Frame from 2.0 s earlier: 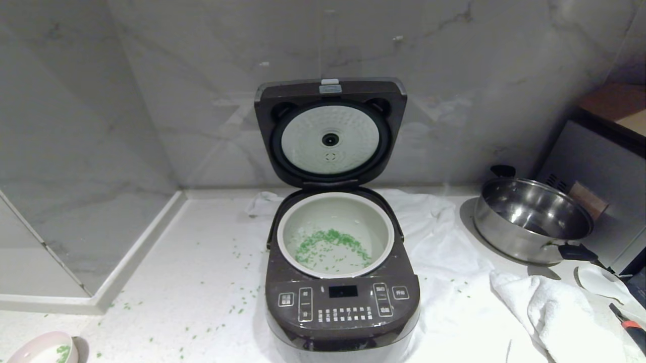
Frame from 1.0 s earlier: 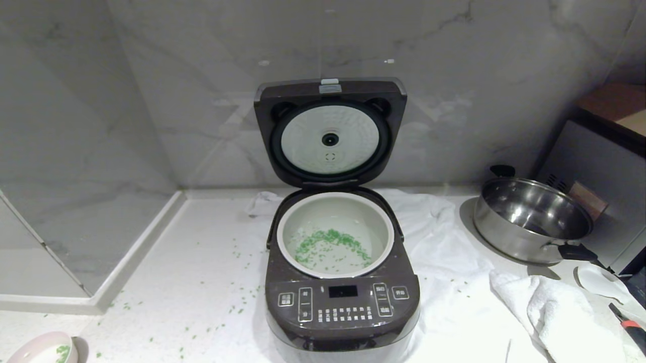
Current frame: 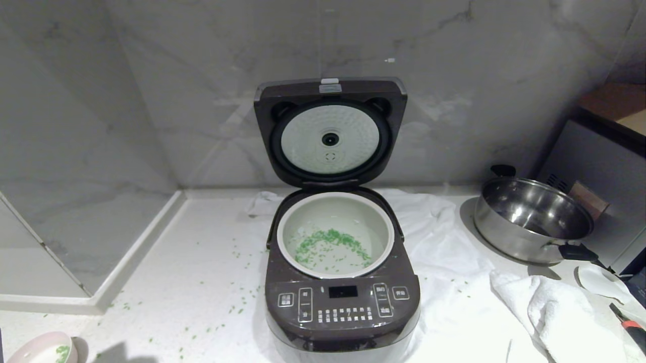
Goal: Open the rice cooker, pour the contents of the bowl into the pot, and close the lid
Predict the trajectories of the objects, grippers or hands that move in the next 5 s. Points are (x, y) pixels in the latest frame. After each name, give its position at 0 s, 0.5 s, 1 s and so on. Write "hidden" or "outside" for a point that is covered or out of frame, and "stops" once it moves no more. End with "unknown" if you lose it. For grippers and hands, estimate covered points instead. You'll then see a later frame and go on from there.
pink bowl: (40, 358) (40, 358) (40, 358) (40, 358) (40, 358) (42, 357) (49, 354) (84, 347) (123, 333) (158, 299) (189, 260)
robot's left gripper: outside outside outside outside outside outside outside outside (91, 345) (128, 298) (158, 254)

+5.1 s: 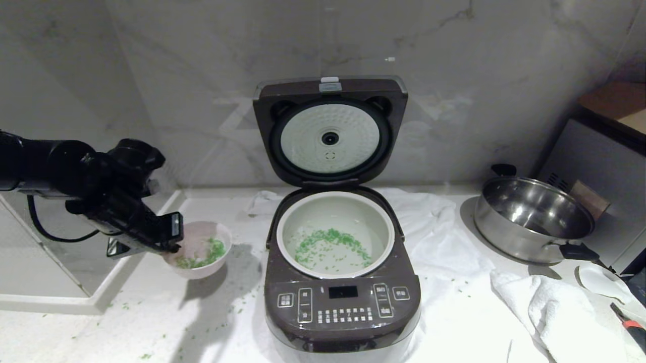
pink bowl: (197, 250) (216, 237) (221, 231) (220, 229) (219, 225) (220, 218) (225, 212) (244, 203) (267, 210) (291, 216) (315, 205)
robot's left gripper: (167, 246) (188, 227) (192, 216) (190, 218) (184, 215) (185, 208) (188, 202) (207, 193) (230, 201) (256, 210) (284, 201)

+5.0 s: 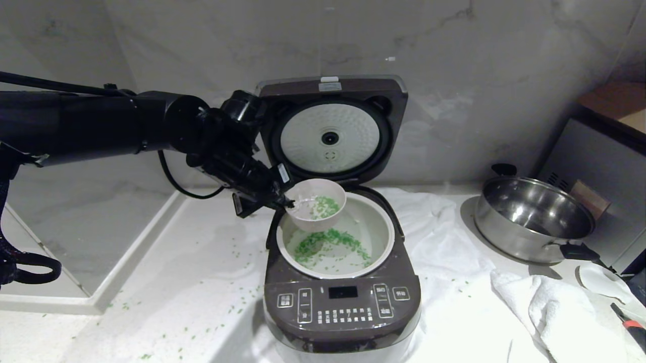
pink bowl: (315, 205) (322, 202) (329, 199) (335, 195) (341, 191) (343, 187) (334, 188) (316, 198) (287, 188) (242, 209) (204, 233)
robot's left gripper: (284, 201) (289, 208) (302, 196) (308, 195) (315, 190) (315, 186) (306, 184) (287, 192) (254, 182) (211, 191) (168, 217)

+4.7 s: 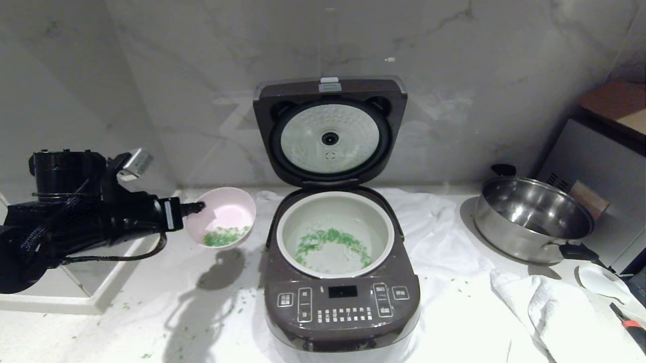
pink bowl: (221, 219) (190, 247) (178, 291) (173, 293) (169, 295) stops
robot's left gripper: (189, 205) (158, 237) (149, 277) (142, 294) (138, 295) (134, 291) (128, 292) (126, 292) (126, 278) (112, 262) (124, 232)

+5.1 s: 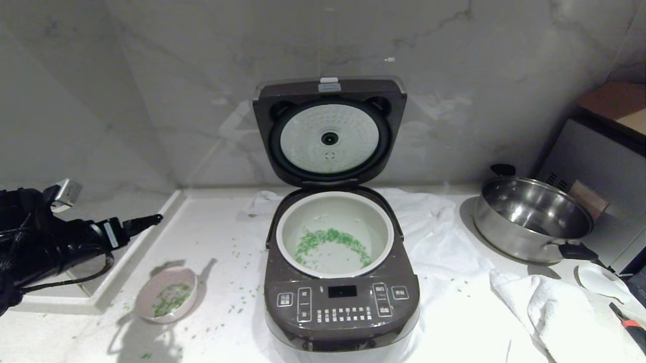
robot's left gripper: (127, 226) (139, 203) (118, 195) (44, 197) outside outside outside outside outside stops

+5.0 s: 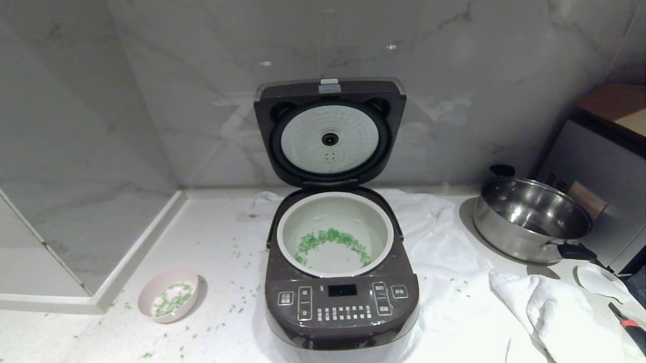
rice cooker lid: (330, 132) (330, 132) (330, 132) (330, 132) (330, 132) (330, 132) (330, 132) (330, 132) (331, 139) (332, 147) (333, 155)
robot's right gripper: outside outside outside outside (516, 34) (473, 67) (445, 84) (422, 90) (407, 98) (399, 109) (395, 131)

